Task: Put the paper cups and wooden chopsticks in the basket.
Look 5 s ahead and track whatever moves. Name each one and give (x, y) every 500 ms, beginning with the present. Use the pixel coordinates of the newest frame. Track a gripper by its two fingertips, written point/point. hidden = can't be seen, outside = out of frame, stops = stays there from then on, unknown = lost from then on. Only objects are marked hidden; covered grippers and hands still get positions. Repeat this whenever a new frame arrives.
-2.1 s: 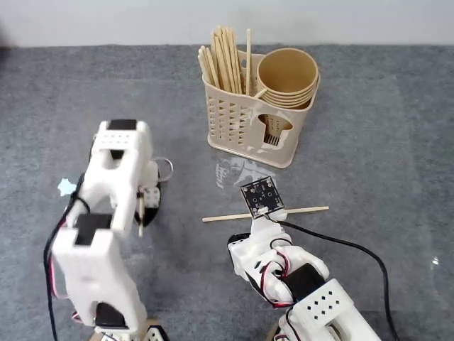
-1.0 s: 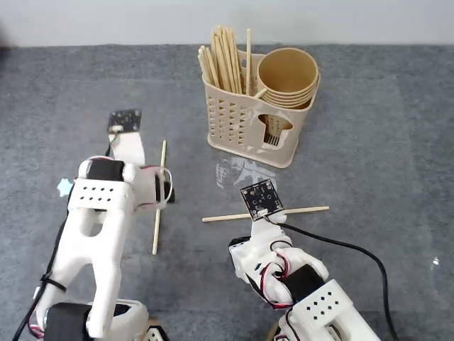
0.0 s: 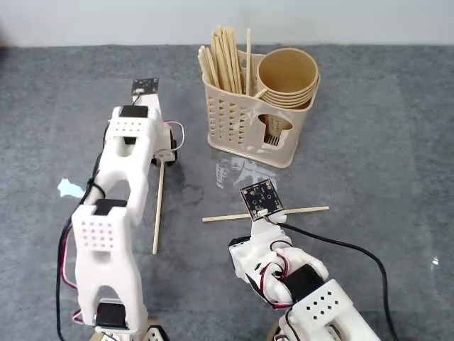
wooden chopstick: (160, 198) (157, 198) (157, 167) (167, 108) (197, 51) (220, 57) (227, 73) stops
left gripper: (154, 163)/(171, 164) (155, 168)/(161, 168) (149, 123)/(156, 123) (145, 58)/(152, 56) (166, 10)/(172, 7) (192, 11)/(207, 3) (183, 28)/(207, 15) (150, 44)/(167, 34) (112, 112)/(120, 108) (99, 178)/(107, 175) (103, 203)/(111, 201)

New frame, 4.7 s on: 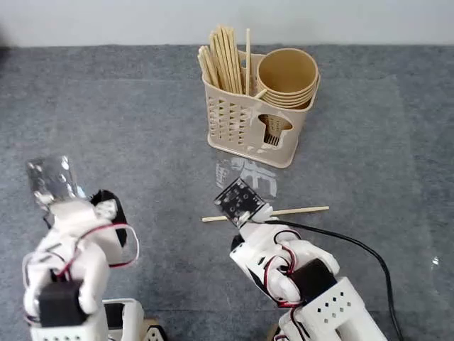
wooden chopstick: (265, 214) (265, 214) (265, 214) (266, 214) (267, 215) (263, 229) (247, 169) hidden hidden hidden hidden
left gripper: (99, 195)/(106, 192) (107, 208)/(114, 206) (108, 218)/(115, 217) (104, 221)/(110, 219) stops
right gripper: (234, 242)/(240, 237) (232, 243)/(245, 229) (227, 237)/(242, 217) (220, 226)/(231, 209) (219, 221)/(223, 214) (219, 209)/(223, 203) (211, 143)/(216, 137) (179, 21)/(187, 17) (177, 1)/(185, 0) outside (208, 8)/(225, 6)

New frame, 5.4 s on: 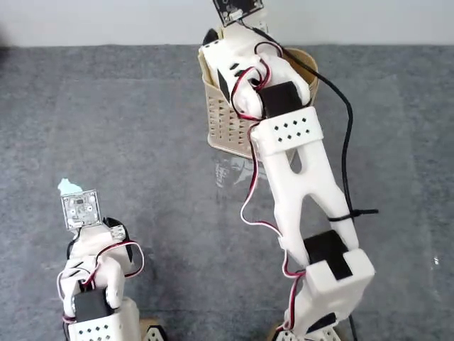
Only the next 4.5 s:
left gripper: (104, 221)/(110, 219) (104, 221)/(110, 219) (104, 221)/(110, 219) (104, 221)/(110, 219) (104, 221)/(110, 219) (118, 217)/(124, 216) (121, 221)/(127, 220) (124, 232)/(130, 231) stops
right gripper: (211, 33)/(236, 28) (234, 67)/(250, 63) (268, 132)/(279, 129) (290, 188)/(299, 186) (309, 201)/(317, 200) (309, 212)/(317, 212) (303, 234)/(310, 234) (301, 249)/(308, 249) stops

